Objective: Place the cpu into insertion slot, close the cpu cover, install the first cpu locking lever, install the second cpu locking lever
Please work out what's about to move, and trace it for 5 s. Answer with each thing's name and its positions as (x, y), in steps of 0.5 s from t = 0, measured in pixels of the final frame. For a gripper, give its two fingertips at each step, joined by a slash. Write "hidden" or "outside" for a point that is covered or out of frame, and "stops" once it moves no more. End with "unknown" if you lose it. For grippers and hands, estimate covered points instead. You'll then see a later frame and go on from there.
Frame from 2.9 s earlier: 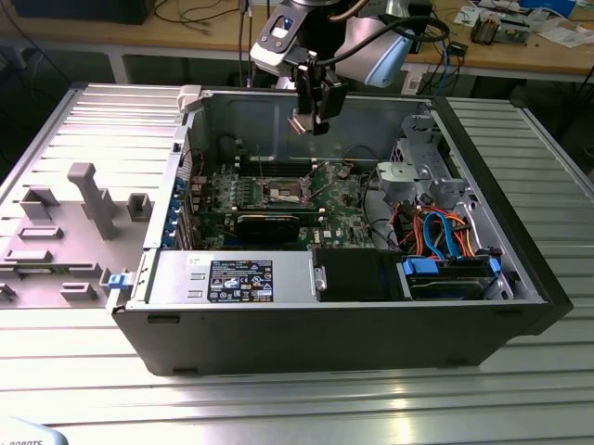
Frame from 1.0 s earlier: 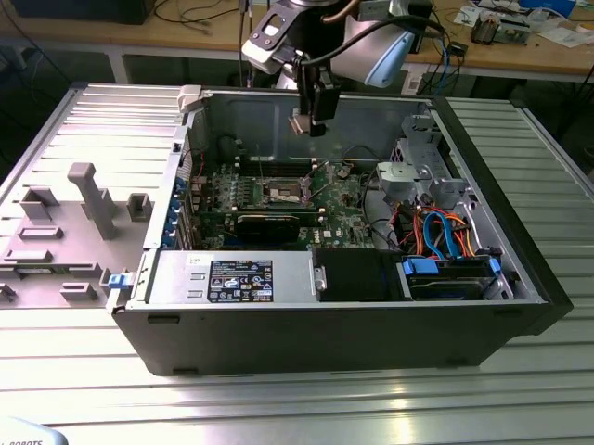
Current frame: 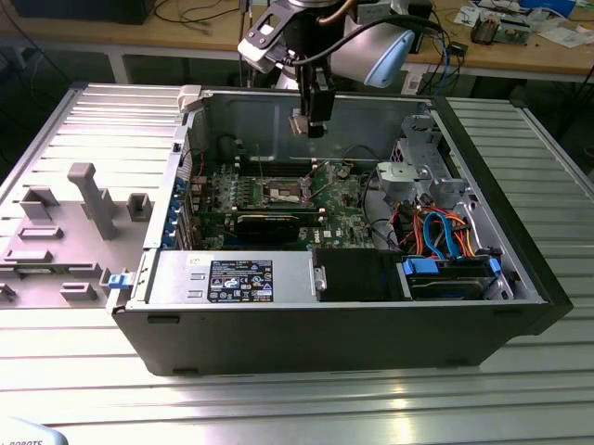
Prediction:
silver CPU chip: (309, 122) (308, 123) (308, 124) (307, 125) (307, 126) (306, 126) (306, 126) (306, 126) (305, 128) (302, 131) (299, 137)
gripper: (314, 136)/(309, 118) (314, 136)/(309, 118) (314, 136)/(309, 118) (312, 138)/(309, 120) (310, 140)/(307, 122) (310, 140)/(307, 122) (310, 140)/(307, 122) (310, 140)/(307, 122) (310, 140)/(307, 122) (305, 144)/(303, 126) (301, 150)/(299, 132)

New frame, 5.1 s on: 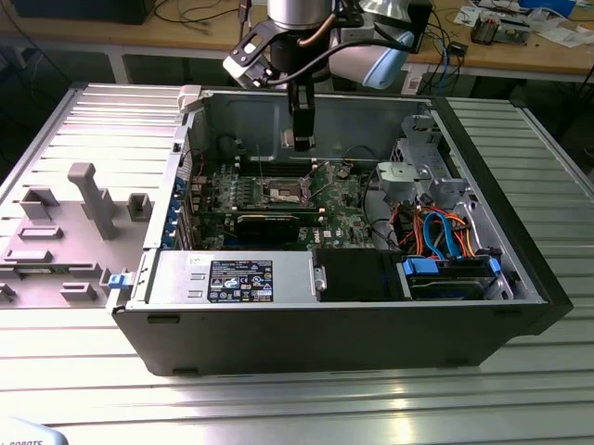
silver CPU chip: (298, 138) (297, 139) (297, 139) (295, 142) (294, 146) (292, 149) (291, 153) (291, 156) (291, 156) (288, 164) (286, 171)
gripper: (301, 151)/(299, 132) (301, 151)/(299, 132) (301, 151)/(299, 133) (300, 151)/(297, 133) (296, 156)/(294, 138) (294, 162)/(292, 144) (294, 167)/(292, 148) (294, 168)/(292, 150) (294, 168)/(292, 150) (290, 179)/(289, 161) (290, 183)/(288, 165)

